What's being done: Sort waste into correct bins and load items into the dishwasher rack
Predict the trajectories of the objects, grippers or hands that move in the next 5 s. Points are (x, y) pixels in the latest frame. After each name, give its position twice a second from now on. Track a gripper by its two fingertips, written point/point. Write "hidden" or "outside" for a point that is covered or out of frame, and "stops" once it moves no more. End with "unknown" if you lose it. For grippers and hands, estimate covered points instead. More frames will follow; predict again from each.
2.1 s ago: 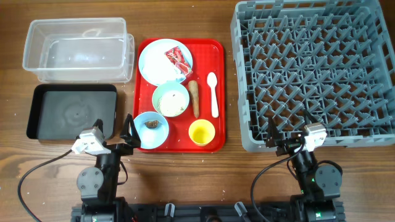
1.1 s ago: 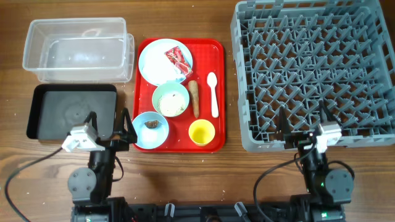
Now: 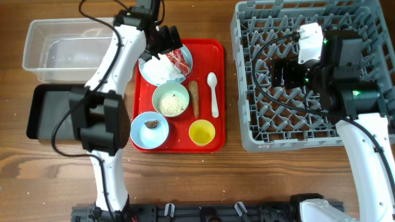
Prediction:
red candy wrapper: (178, 61) (179, 63) (157, 60) (132, 56) (113, 52) (113, 52) (113, 52) hidden (113, 52) stops
crumpled white napkin: (161, 69) (162, 70) (137, 68) (108, 66) (87, 64) stops
green bowl: (170, 99) (170, 99) (170, 99) (170, 99) (170, 99) (170, 99) (171, 100) (148, 97) (100, 101) (81, 100) (86, 96)
white rice: (172, 104) (172, 104) (172, 104) (172, 104) (172, 104) (172, 104) (172, 105) (149, 101) (98, 113) (78, 119) (78, 118)
robot's left gripper: (153, 55)/(179, 44) (158, 67)/(183, 58) (167, 53)/(167, 53) (76, 35)/(88, 25) (105, 57)/(135, 43) (182, 97)/(194, 97) (189, 106)/(193, 106) (190, 98)/(190, 98) (107, 88)/(107, 88) (71, 85)/(71, 85) (70, 87)/(70, 87)

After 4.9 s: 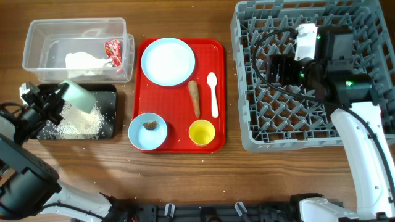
green bowl: (78, 96) (107, 97) (136, 98) (164, 99) (165, 100) (167, 103) (167, 104) (167, 104) (167, 104) (167, 104) hidden
light blue bowl: (147, 131) (147, 131) (147, 131) (147, 131) (147, 131) (131, 120) (89, 95) (131, 116) (151, 136) (153, 139) (153, 139)
brown food scrap: (150, 125) (150, 125) (150, 125) (150, 125) hidden (127, 128) (85, 116) hidden (77, 114) stops
robot's left gripper: (68, 85)/(68, 85) (68, 86)/(68, 86) (173, 87)/(173, 87) (163, 103)/(181, 104) (167, 139)/(170, 138) (150, 95)/(150, 95) (69, 79)/(69, 79) (137, 89)/(137, 89) (171, 135)/(172, 135) (175, 109)/(193, 107) (183, 124)/(201, 127)

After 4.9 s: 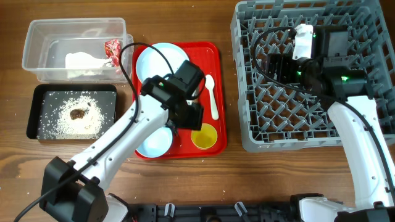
yellow cup: (204, 136) (203, 133) (195, 67) (192, 68) (202, 74) (263, 99) (283, 115) stops
robot's left gripper: (181, 121)/(199, 123) (194, 132)/(194, 132) (183, 64)/(183, 64) (185, 68)/(185, 68) (186, 69)/(185, 67) (153, 78)/(164, 74) (138, 79)/(151, 74) (137, 80)/(152, 74) (163, 88)/(180, 88) (116, 75)/(145, 64) (79, 81)/(107, 61)
robot's right gripper: (263, 63)/(294, 61) (262, 64)/(293, 62) (231, 59)/(242, 44) (200, 82)/(196, 58) (210, 69)/(209, 56) (265, 89)/(284, 93) (273, 114)/(298, 119) (248, 56)/(275, 58) (232, 51)/(259, 54) (208, 69)/(231, 69) (178, 109)/(187, 108)

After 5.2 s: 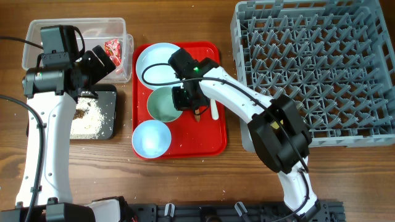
green bowl: (165, 104) (196, 69) (274, 15) (267, 25) (255, 35) (254, 36) (254, 36) (254, 36) (254, 36) (254, 35) (255, 33)
light blue bowl: (151, 139) (149, 138) (149, 138) (149, 138) (149, 138) (149, 138) (159, 124) (187, 87) hidden (276, 61) (258, 73)
robot's right gripper: (181, 108)/(183, 108) (218, 38)/(218, 38) outside (261, 15)/(270, 7) (238, 21)/(257, 3) (167, 108)/(185, 103) (168, 130)/(174, 129) (234, 64)/(235, 64) (300, 58)/(301, 58) (286, 59)/(286, 59) (245, 89)/(262, 78)

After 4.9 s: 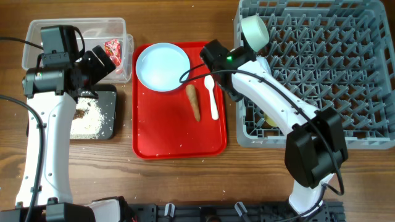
light blue plate: (163, 67) (163, 67) (163, 67) (160, 67) (170, 39) (302, 26) (301, 30) (295, 51) stops
robot's left gripper: (80, 81)/(107, 62) (80, 81)/(107, 62) (80, 81)/(107, 62) (80, 81)/(107, 62) (80, 81)/(107, 62) (80, 81)/(107, 62) (80, 81)/(107, 62) (80, 81)/(107, 62) (80, 81)/(107, 62) (126, 75)/(152, 60) (188, 102)/(207, 97)
robot's right gripper: (245, 89)/(261, 78) (204, 65)/(234, 53) (179, 60)/(195, 60) (186, 72)/(186, 72) (201, 41)/(201, 41) (325, 12)/(325, 12) (322, 23)/(322, 23) (286, 33)/(320, 25) (242, 37)/(275, 32) (249, 42)/(283, 38) (250, 44)/(284, 40)

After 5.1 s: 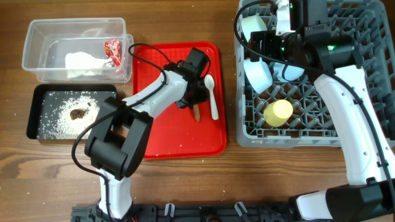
brown carrot: (193, 102) (169, 105) (92, 106) (97, 110) stops
white plastic spoon: (212, 96) (212, 96) (212, 96) (212, 96) (212, 96) (212, 96) (211, 95) (232, 88) (283, 77) (308, 89) (314, 103)
robot's left gripper: (190, 102)/(203, 98) (173, 96)/(174, 95) (84, 107)/(85, 105) (88, 120)/(91, 107) (105, 91)/(115, 81) (122, 89)/(146, 75) stops
robot's right gripper: (250, 44)/(284, 40) (250, 44)/(284, 40) (250, 43)/(284, 39) (250, 43)/(284, 39) (218, 58)/(246, 51) (202, 89)/(216, 85) (209, 92)/(216, 91) (211, 93)/(212, 93) (270, 52)/(272, 53) (321, 83)/(321, 85) (321, 71)/(331, 100)

